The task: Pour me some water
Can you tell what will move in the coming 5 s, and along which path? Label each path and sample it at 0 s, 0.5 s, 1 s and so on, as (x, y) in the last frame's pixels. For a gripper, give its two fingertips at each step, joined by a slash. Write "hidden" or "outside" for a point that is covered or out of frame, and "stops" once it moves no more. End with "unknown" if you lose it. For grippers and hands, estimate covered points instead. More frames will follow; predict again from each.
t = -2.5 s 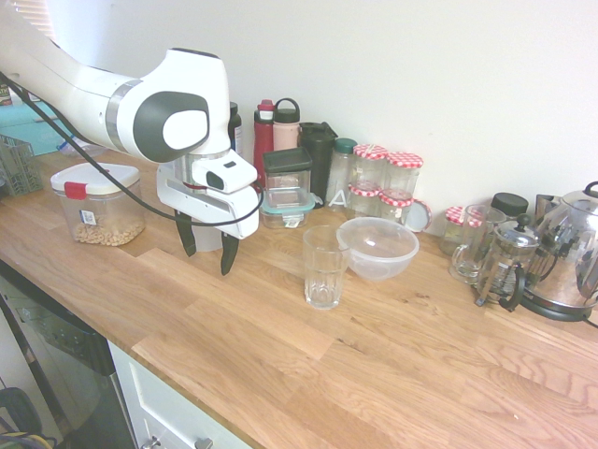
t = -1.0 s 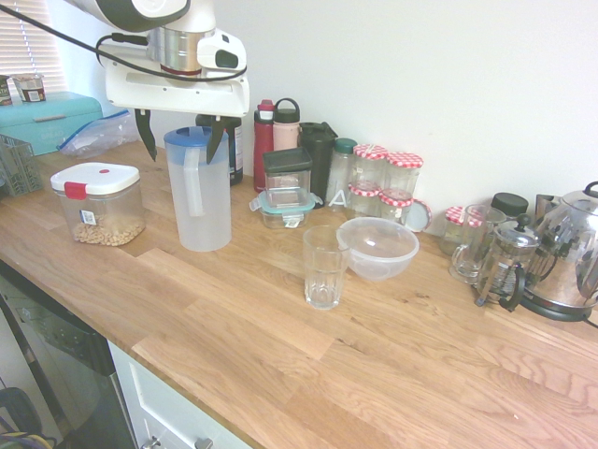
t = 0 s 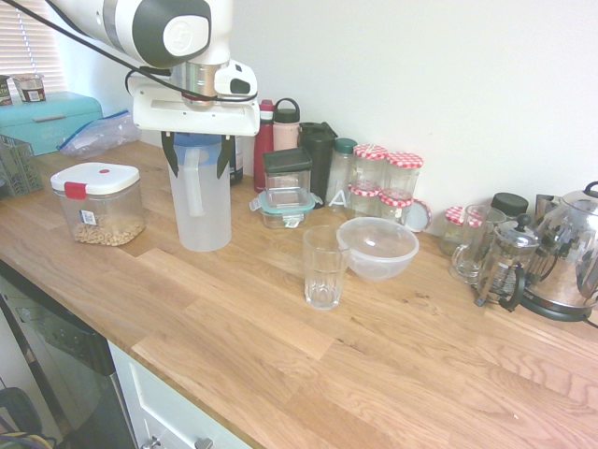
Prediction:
translucent pitcher with blue lid: (199, 190) (199, 190) (198, 184) (190, 162) (216, 159) (246, 186) (349, 221) (401, 242) (405, 253) (410, 264) (411, 265)
gripper: (219, 174)/(178, 172) (210, 174)/(188, 173) (199, 177)/(194, 177) (192, 156)/(188, 156) (221, 131)/(216, 131) (263, 152)/(257, 153) (392, 182)/(387, 183) (461, 194)/(457, 196) (446, 193)/(443, 195) (427, 205)/(425, 207) (412, 203)/(410, 205)

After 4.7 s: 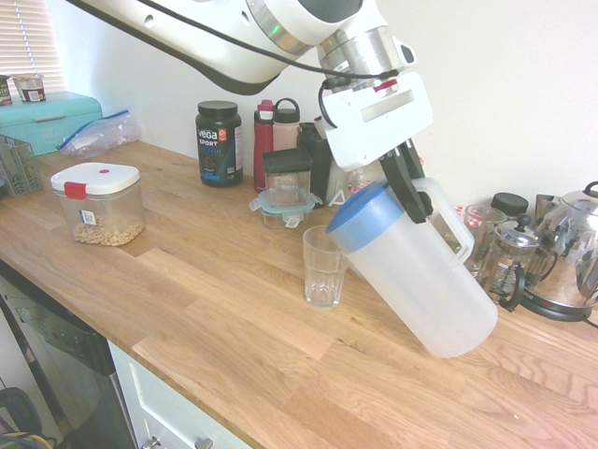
translucent pitcher with blue lid: (411, 268) (410, 264) (410, 260) (406, 245) (392, 182) (389, 167) (353, 141) (243, 134) (193, 159) (191, 175) (186, 188)
gripper: (422, 207)/(420, 209) (412, 201)/(410, 203) (415, 200)/(413, 202) (412, 194)/(409, 197) (423, 137)/(419, 139) (423, 139)/(417, 140) (368, 102)/(361, 101) (212, 102)/(205, 101) (170, 141)/(165, 141) (166, 152)/(163, 151) (159, 175)/(156, 174)

